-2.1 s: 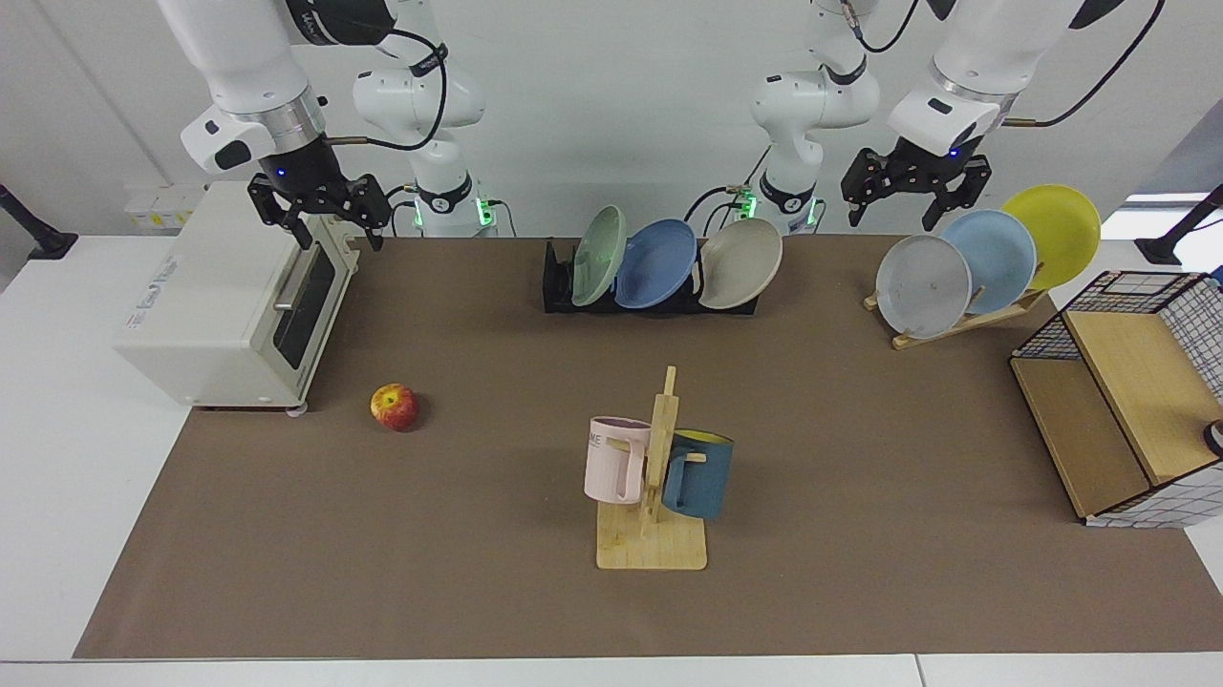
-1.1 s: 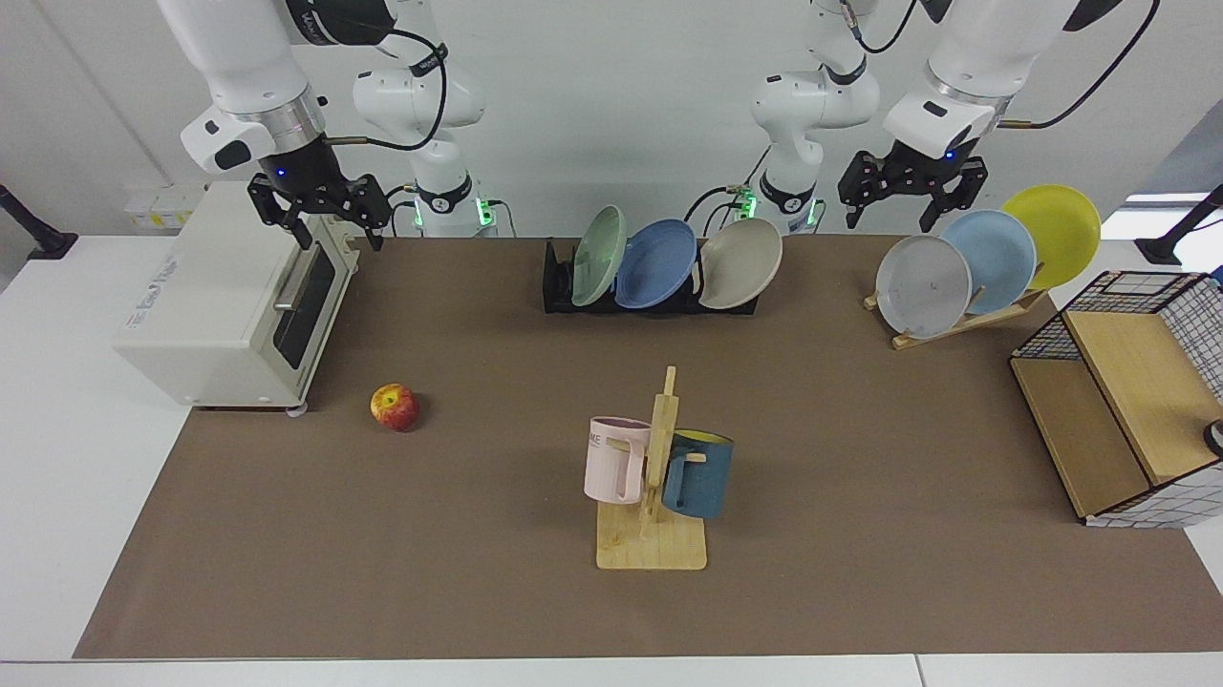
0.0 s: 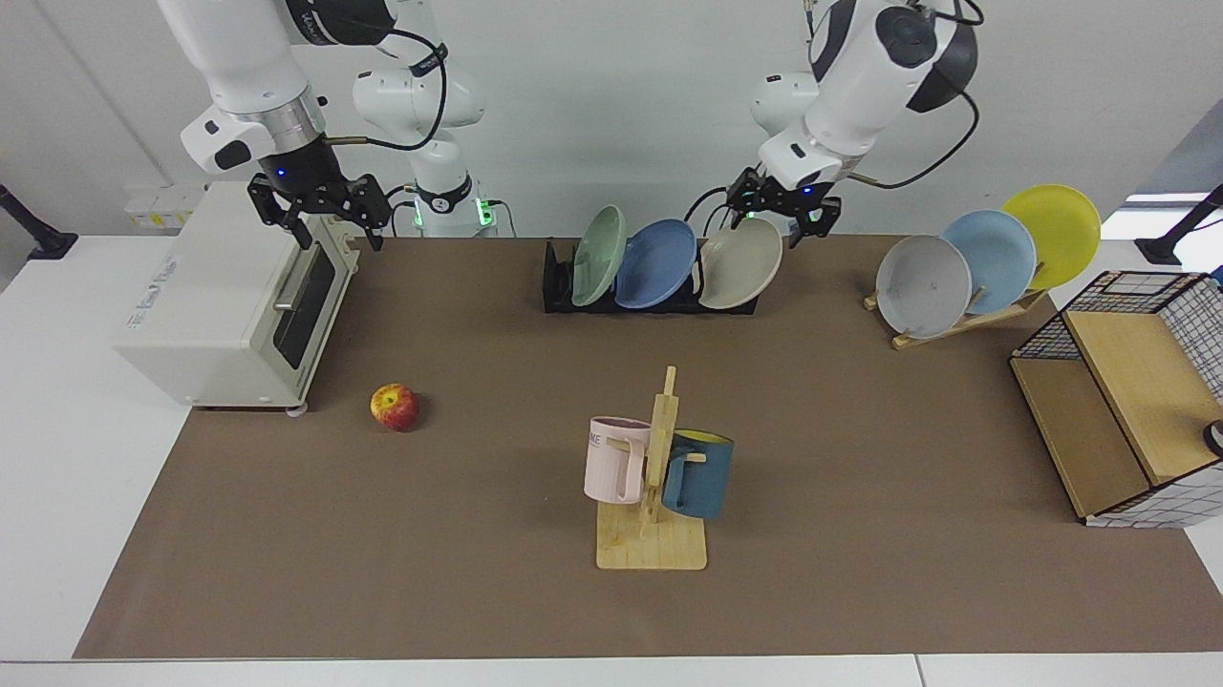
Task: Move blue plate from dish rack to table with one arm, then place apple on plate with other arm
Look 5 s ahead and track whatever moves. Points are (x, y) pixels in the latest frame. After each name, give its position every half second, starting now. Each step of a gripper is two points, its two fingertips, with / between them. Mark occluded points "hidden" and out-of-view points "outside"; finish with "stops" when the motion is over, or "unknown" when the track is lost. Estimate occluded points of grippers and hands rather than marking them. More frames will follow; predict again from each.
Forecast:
blue plate: (655, 263) (655, 263) (654, 263) (650, 262) (659, 258) (699, 266) (729, 315) (743, 360) (699, 377) (673, 381) (659, 387)
robot's left gripper: (733, 227)/(786, 245) (670, 242)/(715, 260) (663, 252)/(701, 265) (666, 256)/(685, 261) (676, 250)/(684, 253) (728, 254)/(737, 255) (754, 305)/(762, 307) (774, 356)/(779, 359) (730, 377)/(735, 380) (692, 376)/(716, 388) (692, 354)/(732, 371)
robot's right gripper: (312, 248)/(378, 249) (303, 252)/(370, 254) (302, 253)/(369, 255) (303, 253)/(370, 255) (303, 253)/(370, 255) (303, 253)/(370, 255) (303, 253)/(370, 255) (302, 254)/(369, 255) (311, 320)/(373, 321) (343, 395)/(400, 393) (355, 417)/(410, 413)

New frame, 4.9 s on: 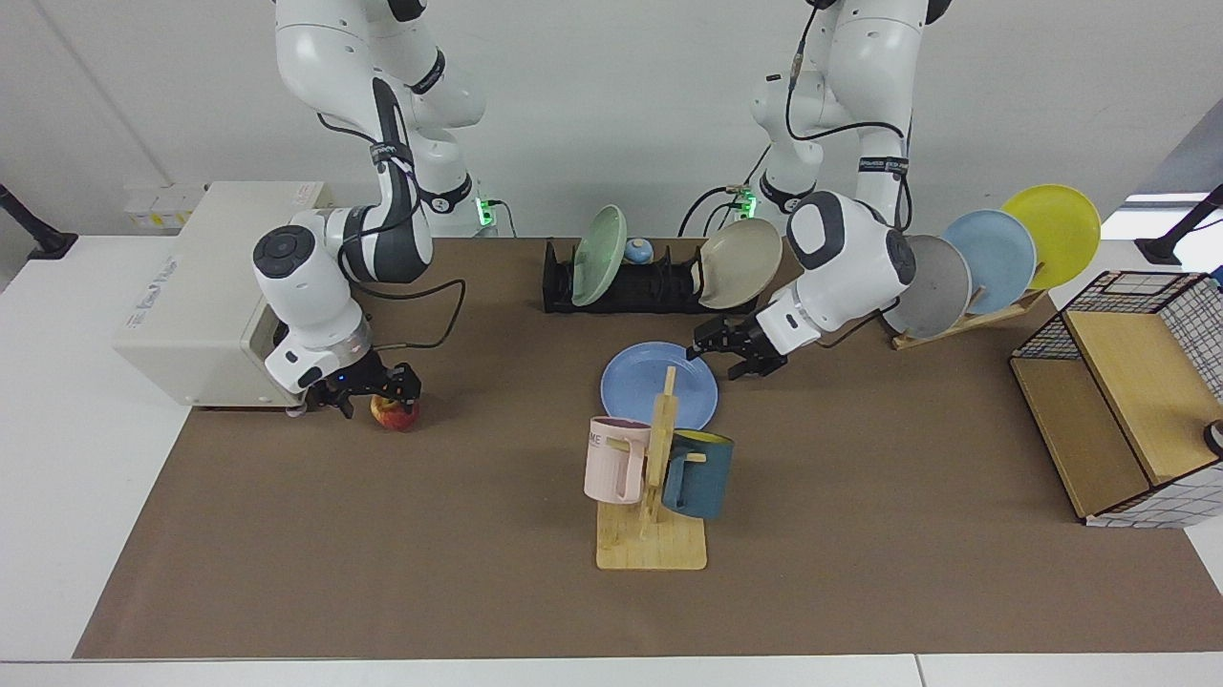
red apple: (394, 406) (394, 406) (394, 408) (442, 389) (534, 356) (600, 355) (643, 369) (667, 378) stops
robot's left gripper: (688, 359)/(726, 377) (749, 298)/(803, 312) (819, 254)/(886, 261) (837, 228)/(907, 234) stops
robot's right gripper: (353, 416)/(408, 412) (365, 419)/(419, 414) (376, 423)/(417, 418) (417, 400)/(461, 396) (525, 359)/(569, 356) (593, 361)/(635, 356) (633, 380)/(673, 373) (649, 388)/(687, 380) (648, 390)/(686, 382) (627, 390)/(681, 382) (485, 343)/(548, 344)

